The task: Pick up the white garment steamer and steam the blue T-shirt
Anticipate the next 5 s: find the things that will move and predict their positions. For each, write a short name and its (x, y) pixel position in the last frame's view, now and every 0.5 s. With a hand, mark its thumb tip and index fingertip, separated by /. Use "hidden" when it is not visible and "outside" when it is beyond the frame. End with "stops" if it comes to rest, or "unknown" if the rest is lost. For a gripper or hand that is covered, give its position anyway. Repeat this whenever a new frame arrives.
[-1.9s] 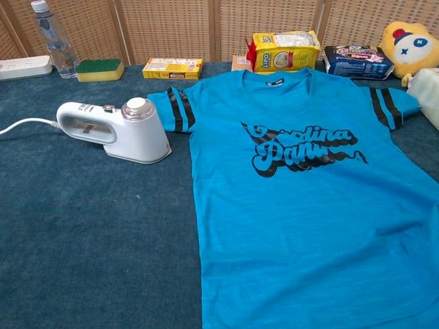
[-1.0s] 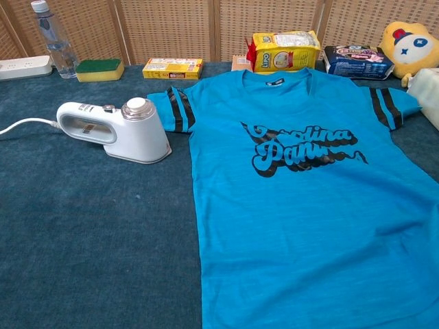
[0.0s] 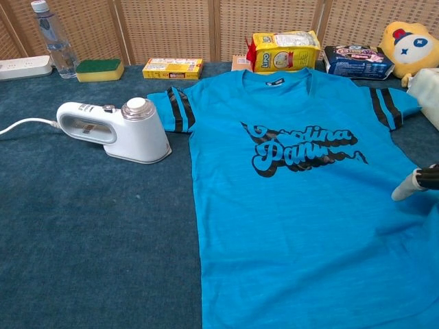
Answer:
white garment steamer: (121, 132) (121, 132) (121, 132) (121, 132) (121, 132) (121, 132) (121, 132) (121, 132) (122, 132) (122, 123) (153, 121)
left robot hand: outside outside outside outside (13, 132)/(46, 61) (56, 127)/(87, 67) (82, 127)/(111, 71) (97, 126)/(119, 95) (107, 127)/(123, 107) (110, 120)/(122, 98) (141, 120)/(153, 95)
right robot hand: (394, 198)/(438, 170) (430, 217)/(438, 191) outside outside outside outside outside outside outside outside outside

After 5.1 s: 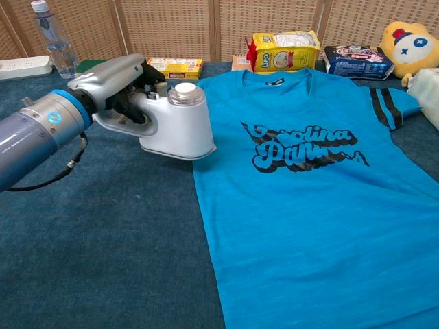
white garment steamer: (161, 121) (219, 143) (254, 160) (292, 182) (277, 180) (250, 167) (270, 179) (304, 198) (289, 188) (243, 157) (213, 136)
left robot hand: (149, 120)/(161, 95) (205, 136)/(215, 114) (239, 152)/(250, 131) (272, 175)/(287, 153) (251, 166)/(264, 144) (227, 152)/(239, 131) (245, 163)/(257, 141) (276, 179)/(289, 158) (261, 169)/(275, 147) (221, 141)/(231, 120) (193, 125)/(201, 104)

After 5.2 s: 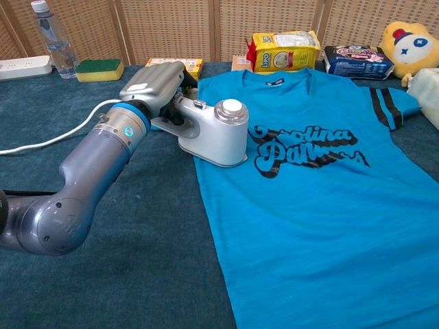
white garment steamer: (205, 130) (214, 133) (225, 148) (226, 155) (220, 142) (234, 150) (231, 165) (180, 148) (137, 132) (128, 132) (135, 135)
left robot hand: (186, 121)/(192, 100) (195, 126)/(200, 105) (205, 143)/(212, 122) (206, 148)/(213, 127) (200, 136)/(207, 116) (213, 144)/(221, 123) (209, 153)/(220, 131) (160, 134)/(169, 111) (118, 123)/(125, 100) (110, 126)/(117, 104) (118, 130)/(130, 105)

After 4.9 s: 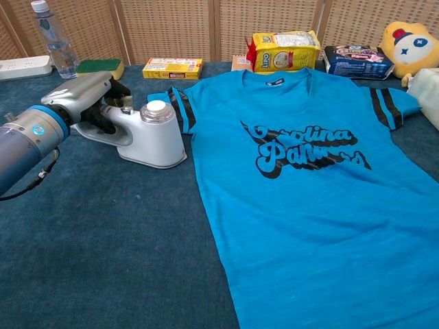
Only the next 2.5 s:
left robot hand: (119, 130)/(128, 108) (117, 133)/(136, 89) (113, 131)/(130, 66) (107, 130)/(125, 63) (95, 128)/(112, 58) outside

